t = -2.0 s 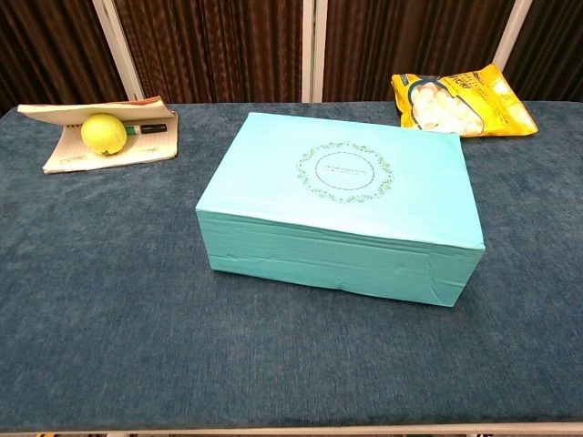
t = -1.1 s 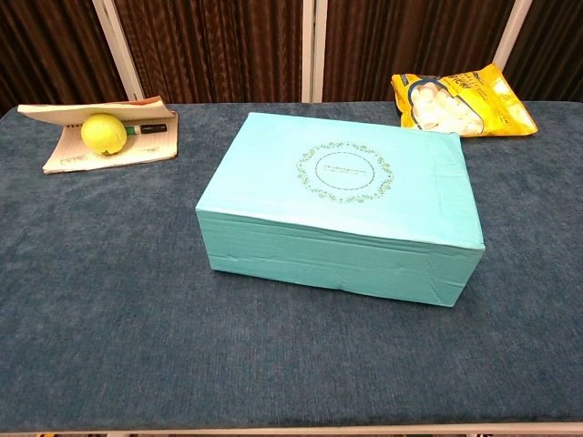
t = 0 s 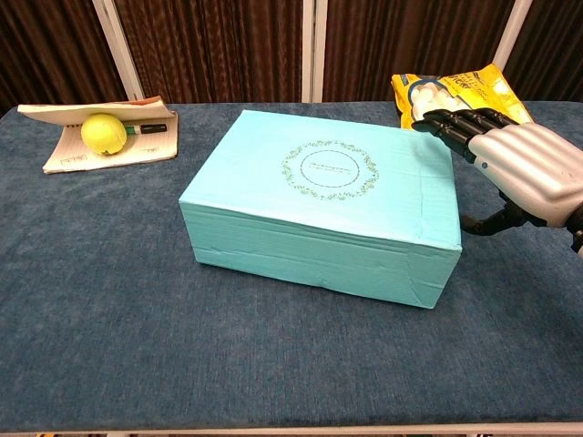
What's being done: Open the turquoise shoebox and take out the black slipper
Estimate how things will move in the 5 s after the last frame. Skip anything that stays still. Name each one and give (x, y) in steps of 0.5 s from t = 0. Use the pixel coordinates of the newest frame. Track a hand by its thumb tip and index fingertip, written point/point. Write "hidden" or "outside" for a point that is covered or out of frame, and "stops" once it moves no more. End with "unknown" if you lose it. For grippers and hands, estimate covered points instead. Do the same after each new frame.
turquoise shoebox: (322, 206) (312, 207) (312, 207) (312, 207) (305, 207) (302, 207) (303, 202) (303, 178) (326, 161) (359, 158) (349, 179)
black slipper: hidden hidden hidden hidden hidden hidden hidden (322, 205) (329, 211) (343, 201) (347, 202)
five-fingered robot hand: (455, 220)/(413, 127) (444, 219)/(403, 120) (480, 208)/(434, 117) (453, 207)/(406, 125) (435, 213)/(385, 134) (430, 212)/(379, 136) (433, 191)/(397, 141) (439, 165)/(419, 117) (452, 113)/(452, 75) (483, 61)/(501, 42) outside

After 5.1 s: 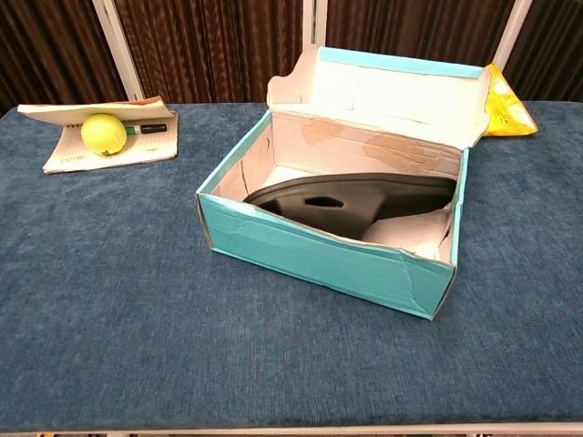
turquoise shoebox: (344, 184) (344, 184) (344, 184) (344, 184) (344, 184) (345, 183) (354, 194) stops
black slipper: (347, 204) (351, 210) (351, 210) (351, 210) (351, 210) (345, 202) (346, 146) (434, 87) (574, 73) (581, 132) (581, 159)
five-fingered robot hand: outside (444, 66)/(483, 10) (399, 171)/(356, 77) (372, 225)/(318, 144) (345, 238)/(296, 165) (336, 221)/(312, 172) (328, 160)/(308, 102) (422, 103)/(401, 34) (572, 90)/(547, 18) outside outside

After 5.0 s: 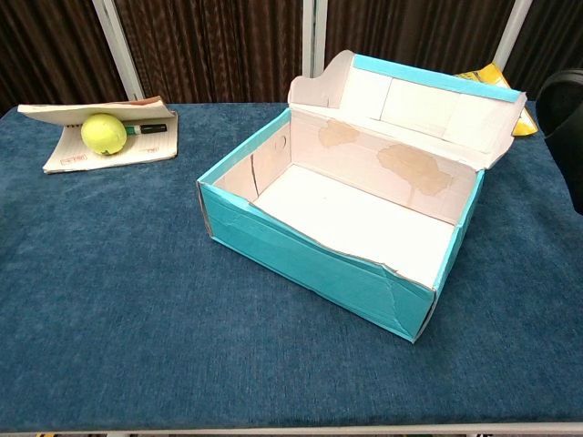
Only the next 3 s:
turquoise shoebox: (354, 194) (348, 196) (331, 200) stops
black slipper: (581, 159) (580, 169) (569, 202) (560, 252) (552, 258) stops
robot's right hand: outside (571, 148) outside outside outside outside unknown

